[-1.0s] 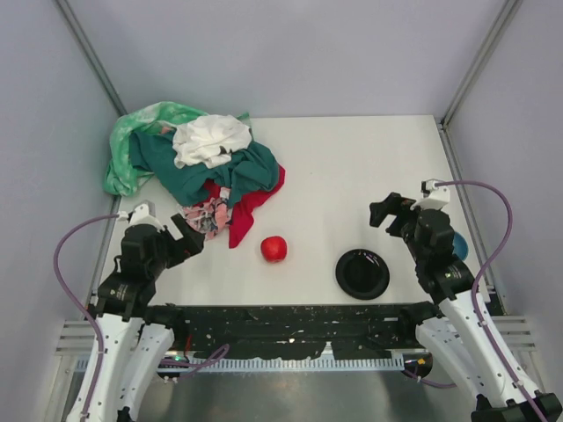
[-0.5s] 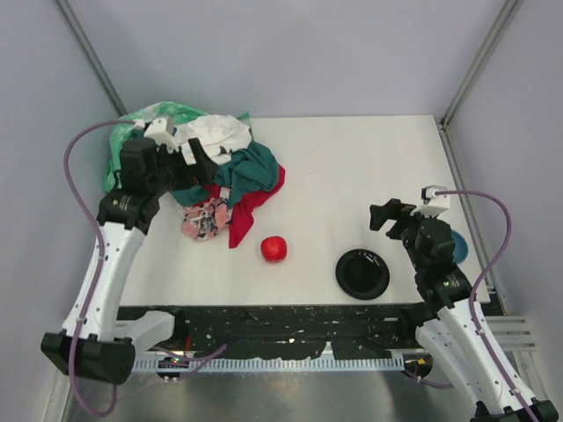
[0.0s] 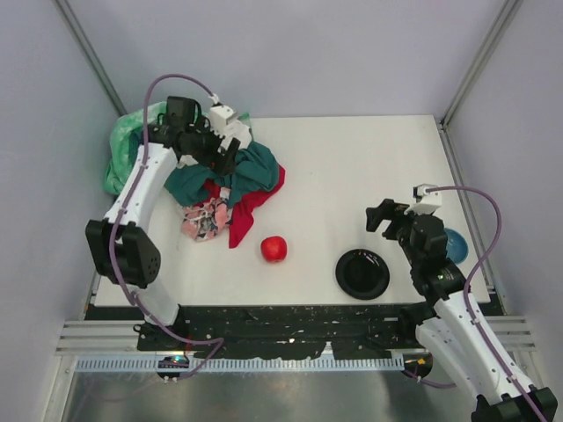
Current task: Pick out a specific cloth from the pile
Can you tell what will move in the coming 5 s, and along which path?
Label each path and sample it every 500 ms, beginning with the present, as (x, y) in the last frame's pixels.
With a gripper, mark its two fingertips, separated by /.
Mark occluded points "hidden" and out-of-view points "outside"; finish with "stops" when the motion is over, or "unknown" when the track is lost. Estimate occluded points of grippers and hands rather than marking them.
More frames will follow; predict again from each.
black cloth: hidden hidden hidden (217, 153) (217, 153) (217, 153) (218, 151) (239, 130) (299, 87) (378, 112) (378, 165)
teal cloth: (206, 167) (207, 165) (200, 157) (178, 134) (158, 147) (164, 155) (170, 175) (182, 196) (187, 199) stops
white cloth: (210, 140) (213, 142) (202, 137) (158, 111) (147, 123) (149, 127) (150, 137) (156, 144) stops
red cloth: (245, 194) (244, 193) (241, 192) (232, 191) (231, 191) (231, 191) (231, 191) (233, 193) stops
pink patterned cloth: (205, 214) (204, 211) (200, 209) (194, 208) stops
left gripper: (236, 140)/(230, 170) (256, 163)/(239, 182) (240, 153)/(224, 165) (196, 123)/(182, 127) (161, 119)/(150, 134) (152, 104)/(152, 136) (151, 86)/(161, 123) (166, 96)/(184, 133) (199, 131)/(215, 167) (197, 146)/(217, 181) (194, 154)/(216, 187)
right gripper: (369, 229)/(385, 236) (369, 230)/(385, 237) (365, 229)/(381, 235) (340, 220)/(360, 224) (268, 180)/(287, 184) (215, 155)/(229, 161) (222, 162)/(233, 169) (252, 128)/(260, 138) (316, 59)/(323, 72) (387, 78)/(395, 89) (377, 145)/(392, 154)

